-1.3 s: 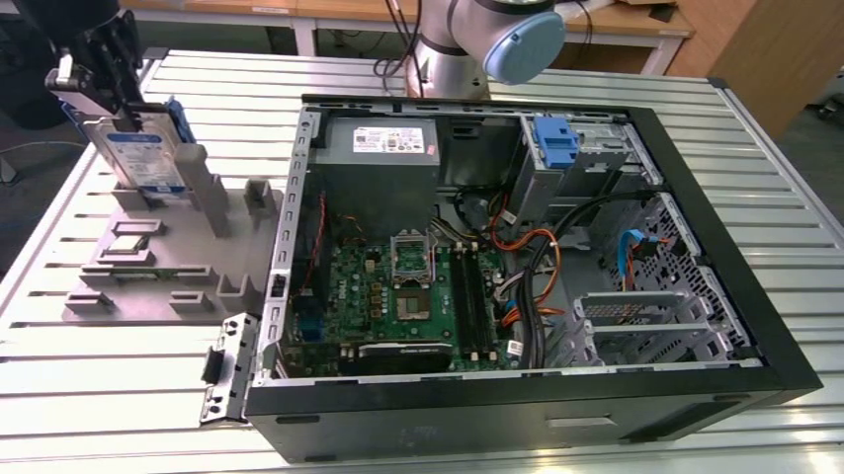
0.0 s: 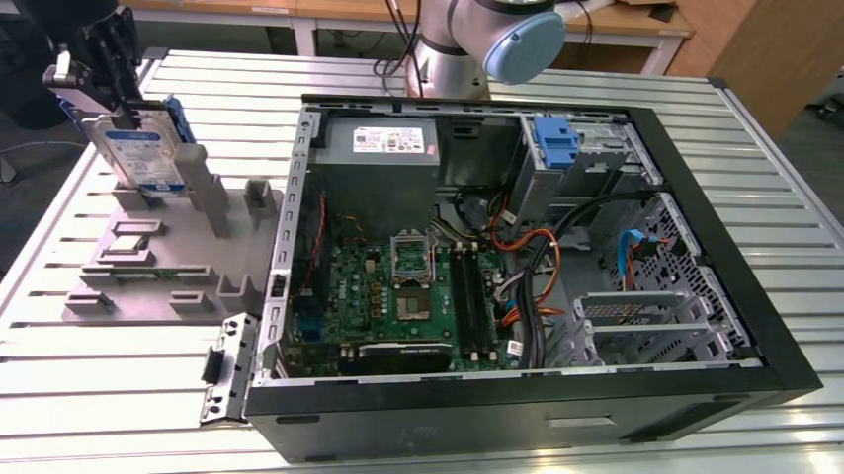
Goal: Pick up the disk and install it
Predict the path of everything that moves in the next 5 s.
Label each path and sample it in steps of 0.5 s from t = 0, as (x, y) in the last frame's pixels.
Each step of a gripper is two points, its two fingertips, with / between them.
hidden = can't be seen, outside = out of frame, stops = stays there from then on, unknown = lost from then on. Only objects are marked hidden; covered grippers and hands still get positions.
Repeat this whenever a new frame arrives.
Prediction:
hard disk in blue caddy: (145, 151) (144, 150) (143, 148) (142, 146) (141, 144) (137, 137) (133, 131) (132, 129) (132, 129) (131, 127) (129, 123)
gripper: (137, 112)/(129, 127) (135, 110)/(127, 125) (135, 109)/(127, 124) (136, 108)/(127, 123) (133, 104)/(125, 119) (128, 93)/(119, 108) (124, 86)/(115, 101) (124, 86)/(115, 101) (124, 86)/(115, 101) (123, 84)/(114, 99) (120, 78)/(111, 94)

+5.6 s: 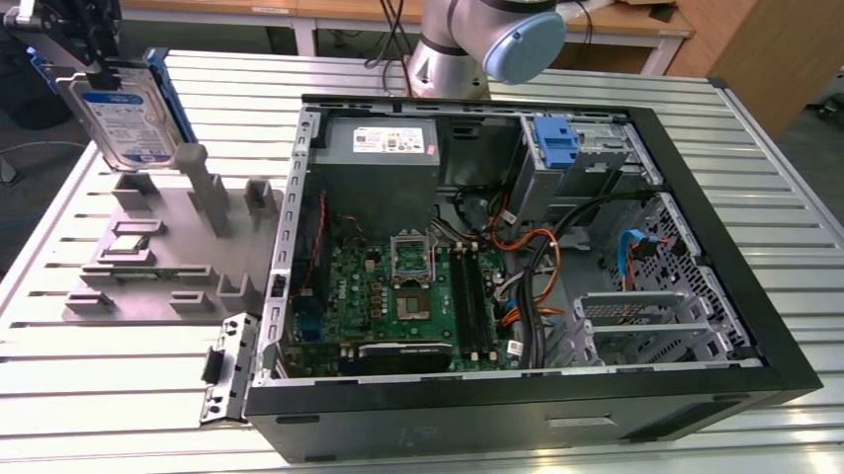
hard disk in blue caddy: (125, 117) (123, 111) (119, 104) (114, 95) (109, 85) (103, 76) (98, 65) (92, 54) (86, 43) (82, 34) (82, 34)
gripper: (116, 71)/(107, 86) (113, 64)/(103, 80) (109, 57)/(99, 72) (101, 43)/(91, 58) (95, 30)/(84, 45) (90, 20)/(78, 35) (84, 10)/(72, 24) outside/(64, 10) outside outside outside

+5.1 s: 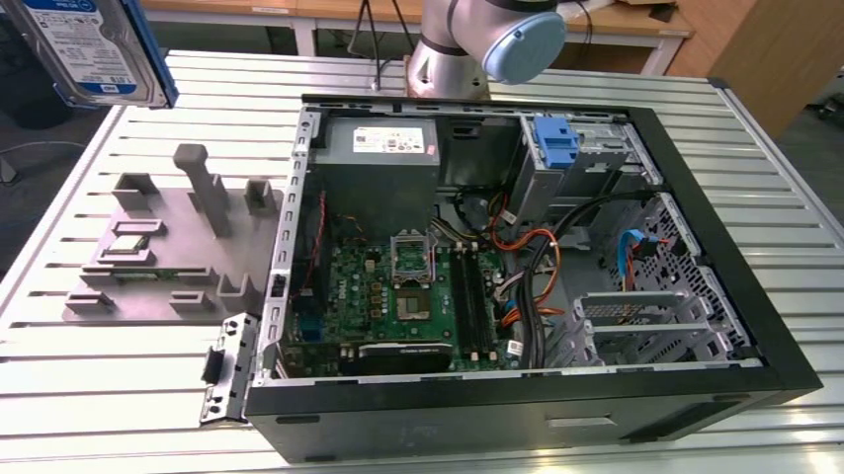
hard disk in blue caddy: (82, 34) (80, 31) (79, 28) (77, 23) (74, 18) (72, 14) (71, 11) (70, 9) (69, 6) stops

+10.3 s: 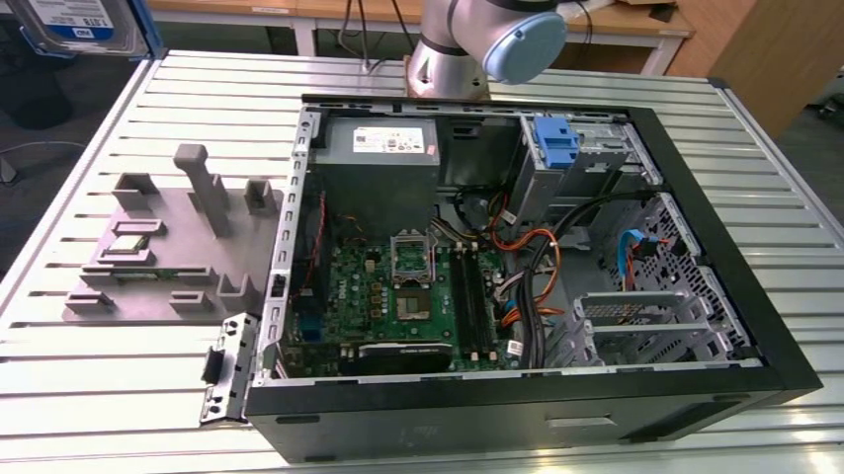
hard disk in blue caddy: (58, 0) (65, 0) (72, 0) (78, 0) (79, 0) (82, 0) (87, 0) (91, 0) (95, 0) stops

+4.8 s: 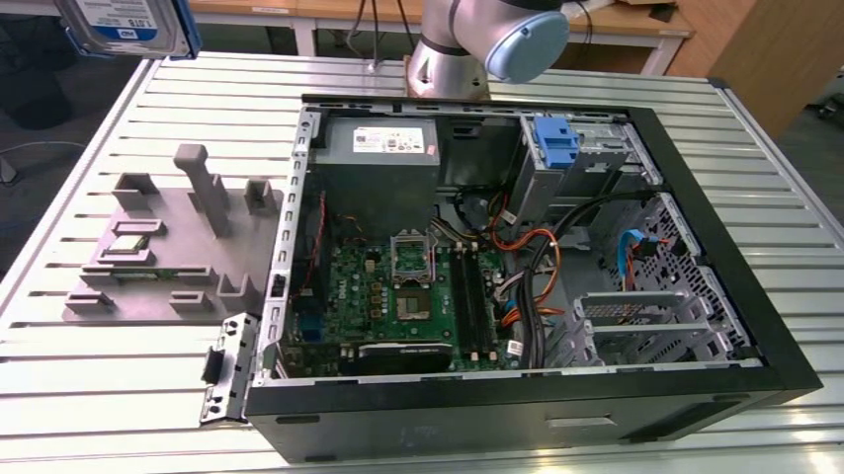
hard disk in blue caddy: (99, 0) (101, 0) (105, 0) (111, 0) (119, 0) (129, 0) (137, 0) (143, 0) stops

